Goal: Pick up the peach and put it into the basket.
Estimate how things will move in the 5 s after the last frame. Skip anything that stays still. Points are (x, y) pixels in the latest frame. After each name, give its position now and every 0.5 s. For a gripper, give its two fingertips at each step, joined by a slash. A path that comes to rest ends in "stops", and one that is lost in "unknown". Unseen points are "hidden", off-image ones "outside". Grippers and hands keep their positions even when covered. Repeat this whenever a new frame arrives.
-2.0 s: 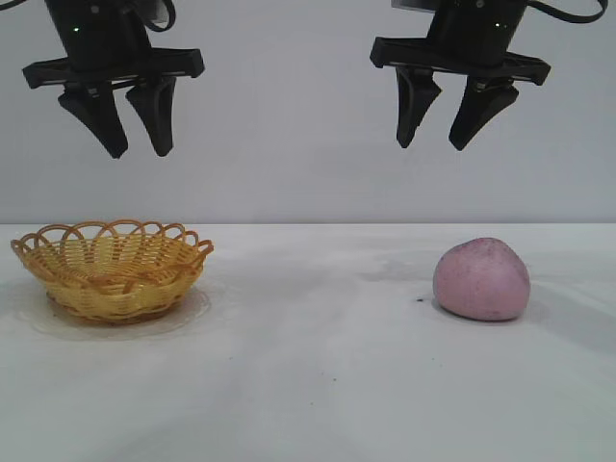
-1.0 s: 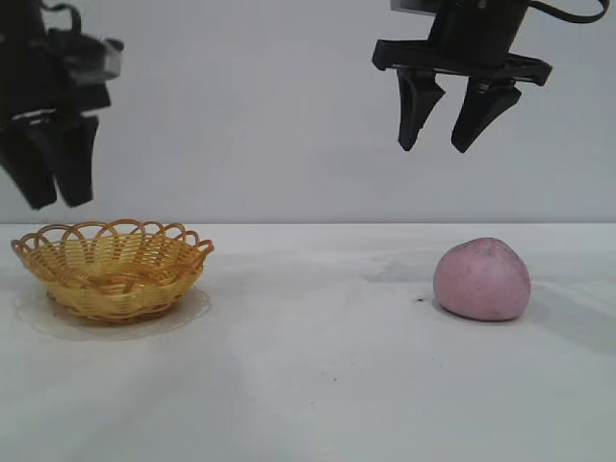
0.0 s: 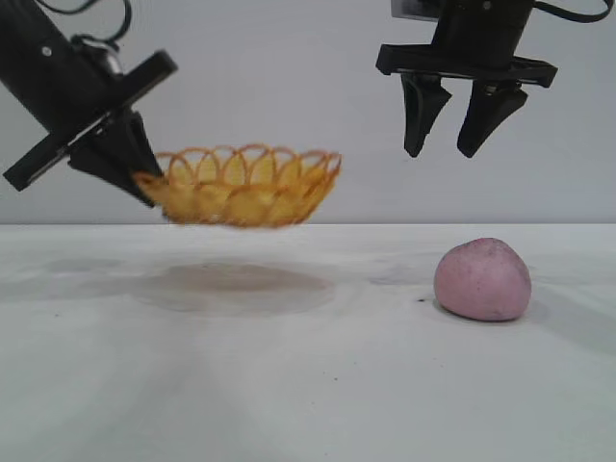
yellow wicker basket: (241, 188) (247, 239) (251, 270) (247, 280) stops
left gripper: (152, 205)/(162, 179) (147, 272)/(156, 242) (146, 283)/(172, 254) (123, 298)/(185, 244) (102, 283)/(168, 228) (18, 252)/(34, 225) outside outside outside outside outside
right gripper: (413, 156)/(468, 157) (415, 156)/(470, 157) (413, 156)/(468, 157) (413, 156)/(468, 157) (413, 156)/(468, 157) (412, 156)/(467, 157) (411, 158)/(468, 159) (418, 159)/(462, 160) (421, 168)/(463, 169) (431, 175)/(473, 177) (453, 191)/(498, 194)

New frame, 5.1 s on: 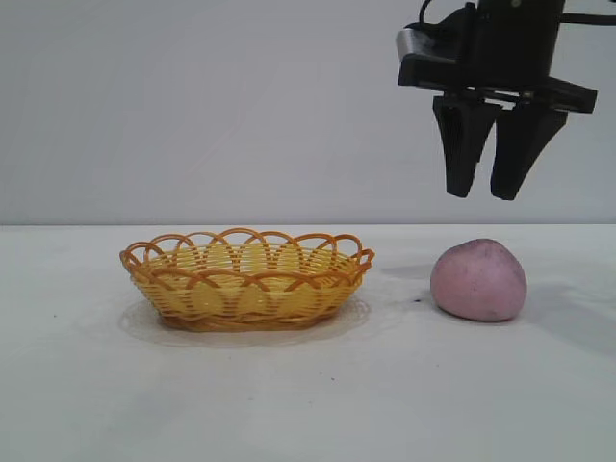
pink peach: (480, 280) (449, 224) (388, 187) (263, 218) (263, 262) stops
right gripper: (458, 195)/(504, 198) (435, 179)/(468, 173) (381, 171)/(405, 159) (260, 198)/(285, 187) (260, 209)/(296, 206) (330, 106)/(395, 114) (565, 162)/(614, 163) (598, 80)/(614, 82) outside outside outside

